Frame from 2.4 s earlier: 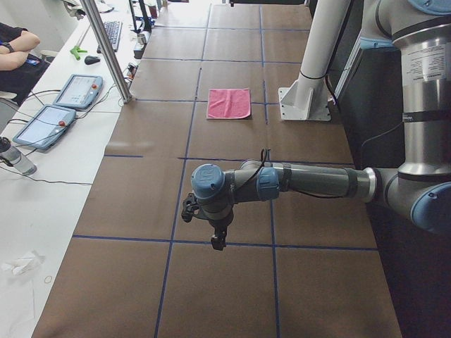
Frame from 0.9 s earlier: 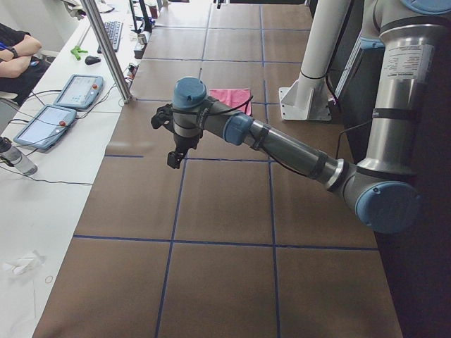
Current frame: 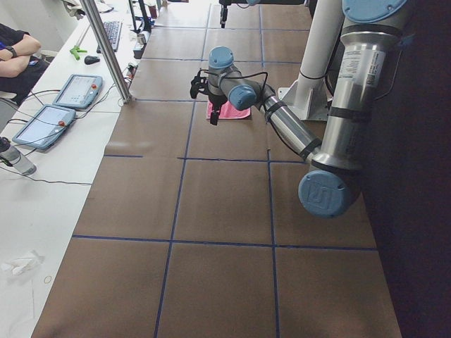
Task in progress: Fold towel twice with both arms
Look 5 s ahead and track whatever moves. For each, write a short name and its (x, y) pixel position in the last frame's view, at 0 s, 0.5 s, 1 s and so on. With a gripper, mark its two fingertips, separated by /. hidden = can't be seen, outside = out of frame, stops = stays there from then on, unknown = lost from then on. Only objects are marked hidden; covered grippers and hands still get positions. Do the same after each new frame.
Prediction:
robot's left gripper: (217, 122)/(221, 106) (241, 111)/(240, 99) (252, 115)/(250, 105) (254, 117)/(251, 107) (252, 119)/(250, 111) (248, 119)/(246, 111) stops
robot's right gripper: (224, 30)/(223, 26) (231, 47)/(232, 42) (238, 65)/(240, 58) (242, 73)/(244, 66) (243, 76)/(245, 68) stops

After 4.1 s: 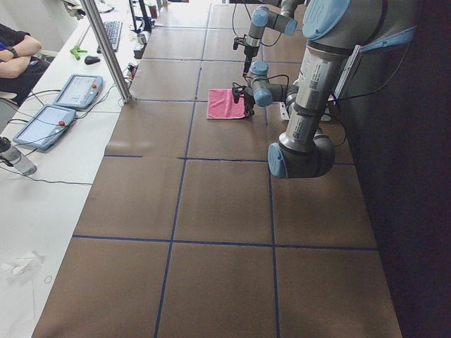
robot's right gripper: (245, 77)/(247, 69) (245, 77)/(247, 69) (245, 77)/(247, 70) (244, 83)/(247, 76) (246, 88)/(249, 82) (248, 91)/(251, 85) (249, 92)/(252, 87) stops

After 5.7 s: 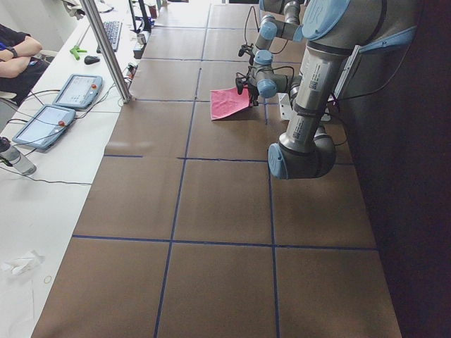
robot's left gripper: (250, 108)/(249, 108) (256, 96)/(256, 96) (252, 101)/(252, 100) (247, 108)/(246, 108) (239, 109)/(239, 108) (234, 111)/(234, 111) (219, 115)/(218, 107) (221, 114)/(220, 102) (232, 115)/(231, 103) (242, 117)/(240, 108) (241, 120)/(240, 112)
robot's right gripper: (248, 83)/(248, 83) (252, 71)/(252, 71) (245, 74)/(245, 74) (233, 82)/(233, 82) (228, 82)/(228, 82) (225, 83)/(225, 83) (212, 86)/(214, 84) (204, 78)/(208, 70) (202, 56)/(203, 48) (203, 43)/(203, 35) (204, 41)/(203, 34)

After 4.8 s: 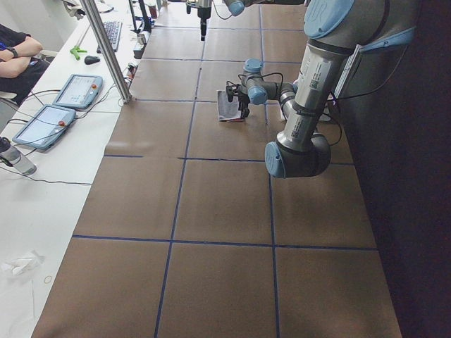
pink and gray towel: (230, 106) (230, 106) (230, 106) (230, 105) (229, 102) (228, 99) (227, 97) (226, 95) stops
robot's left gripper: (242, 119)/(240, 111) (241, 121)/(239, 113) (241, 120)/(240, 116) (239, 116)/(239, 115) (235, 104)/(235, 104) (230, 93)/(230, 92) (227, 87)/(227, 87) (227, 87)/(227, 86) (232, 86)/(232, 86) (237, 87)/(237, 82) (237, 84)/(238, 73)
robot's right gripper: (204, 42)/(203, 34) (204, 41)/(203, 34) (203, 41)/(203, 34) (204, 41)/(203, 34) (204, 39)/(204, 32) (205, 32)/(204, 25) (206, 30)/(205, 22) stops

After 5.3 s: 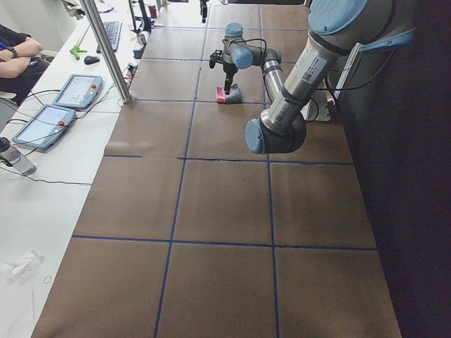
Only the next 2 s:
robot's left gripper: (227, 96)/(230, 85) (210, 126)/(218, 114) (205, 177)/(214, 159) (221, 221)/(226, 198) (228, 244)/(233, 218)
robot's right gripper: (205, 23)/(203, 16) (213, 9)/(211, 2) (229, 4)/outside (235, 5)/outside (236, 6)/(235, 0)

